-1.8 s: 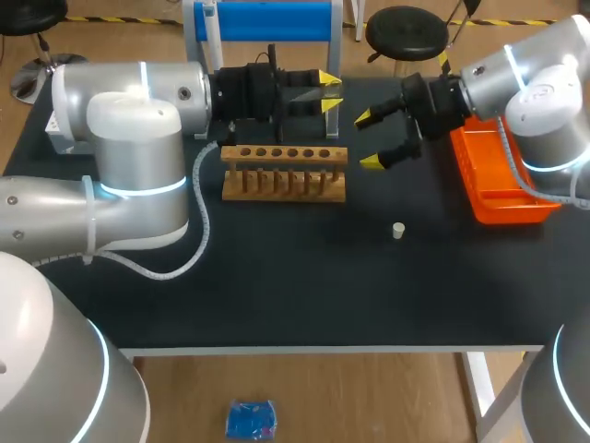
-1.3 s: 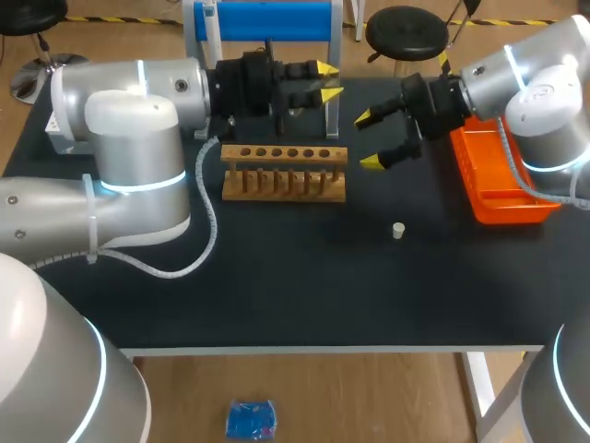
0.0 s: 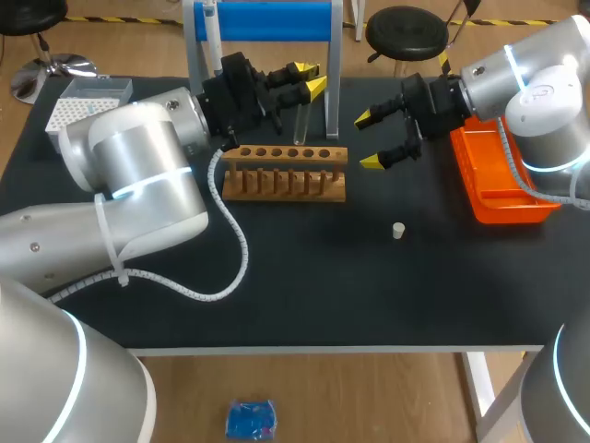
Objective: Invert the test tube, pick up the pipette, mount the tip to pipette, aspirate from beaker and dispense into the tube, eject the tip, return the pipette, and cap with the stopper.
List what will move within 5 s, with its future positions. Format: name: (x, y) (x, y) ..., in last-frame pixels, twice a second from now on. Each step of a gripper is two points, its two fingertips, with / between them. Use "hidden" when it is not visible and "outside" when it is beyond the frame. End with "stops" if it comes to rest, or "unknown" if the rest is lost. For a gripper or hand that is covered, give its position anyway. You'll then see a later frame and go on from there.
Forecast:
clear glass test tube: (306, 104) (297, 103) (289, 101) (290, 96) (293, 100) (294, 107) (292, 113) (291, 117) (291, 120) (292, 122) (292, 126)
robot's left gripper: (321, 69)/(326, 78) (319, 67)/(324, 75) (302, 60)/(306, 67) (305, 59)/(308, 66) (306, 66)/(308, 72) (306, 70)/(309, 77) (304, 76)/(307, 82) (303, 83)/(306, 89) (303, 86)/(306, 93) (306, 91)/(308, 98) (305, 97)/(307, 103)

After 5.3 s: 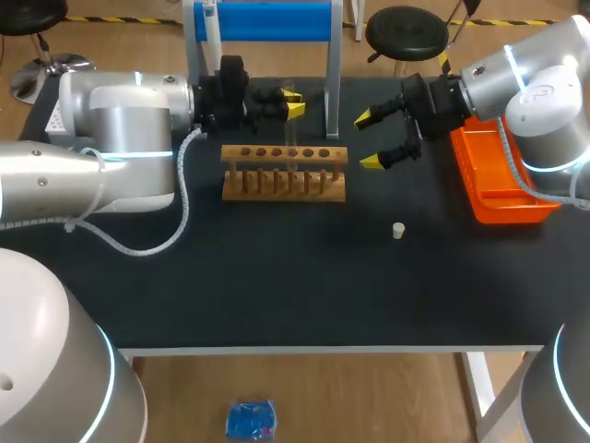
clear glass test tube: (289, 128) (289, 132) (290, 134) (290, 138) (290, 141) (292, 145) stops
robot's left gripper: (302, 99)/(304, 105) (300, 104)/(302, 110) (300, 105)/(303, 111) (299, 109)/(303, 114) (301, 112)/(304, 118) (293, 104)/(305, 122) (285, 92)/(302, 119) (255, 80)/(273, 107) (186, 88)/(209, 114) (156, 97)/(183, 123) (156, 98)/(183, 124)

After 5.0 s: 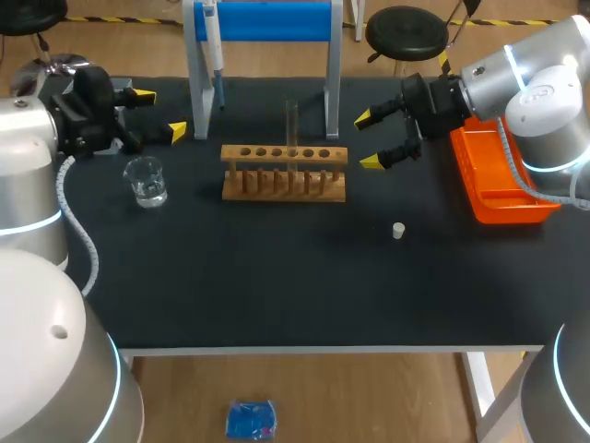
robot's left gripper: (156, 98)/(183, 124) (122, 100)/(154, 121) (73, 104)/(108, 119) (53, 101)/(89, 111) (52, 98)/(90, 104) (59, 97)/(97, 102) (74, 100)/(92, 103) (79, 100)/(92, 101) (82, 100)/(93, 101) (84, 102)/(93, 103) (86, 103)/(92, 104)

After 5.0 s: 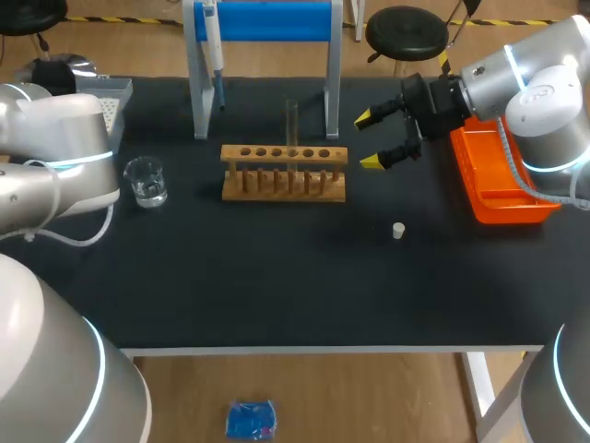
robot's left gripper: (86, 103)/(92, 104) (87, 104)/(93, 105) (89, 105)/(92, 105) (88, 101)/(91, 101) (84, 91)/(87, 91) (81, 77)/(84, 77) (119, 63)/(122, 65) (198, 98)/(200, 100) (239, 121)/(240, 124) (228, 119)/(229, 122) (237, 123)/(238, 126)

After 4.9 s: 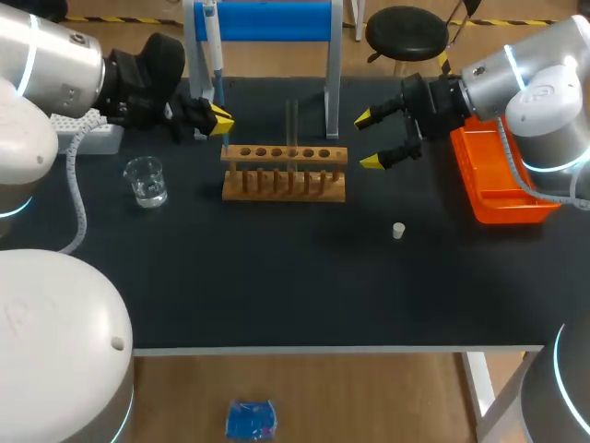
blue pipette tip: (226, 136) (259, 139) (277, 139) stops
robot's left gripper: (229, 120)/(231, 123) (264, 126)/(265, 129) (283, 125)/(284, 127) stops
robot's right gripper: (359, 164)/(354, 130) (359, 164)/(354, 130) (359, 164)/(354, 130) (360, 161)/(354, 127) (392, 167)/(383, 129) (379, 193)/(368, 151) (334, 187)/(325, 147) (296, 177)/(290, 140) (278, 172)/(273, 136) (271, 163)/(269, 145) (269, 168)/(268, 140)

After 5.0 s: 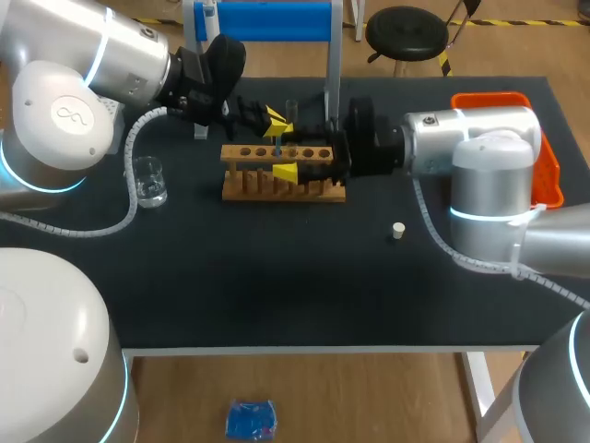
blue pipette tip: (278, 139) (278, 139) hidden hidden hidden hidden (444, 150) (448, 156) (455, 168) stops
robot's left gripper: (284, 125)/(285, 127) (284, 125)/(285, 127) (285, 126)/(286, 128) (285, 126)/(286, 129) (282, 119)/(287, 134) (279, 110)/(291, 143) stops
robot's right gripper: (269, 169)/(267, 140) (265, 163)/(264, 137) (264, 149)/(264, 147) (267, 150)/(267, 147) (269, 154)/(269, 151) (325, 149)/(324, 146) (403, 152)/(403, 149) (439, 166)/(438, 164) (440, 175)/(439, 172) stops

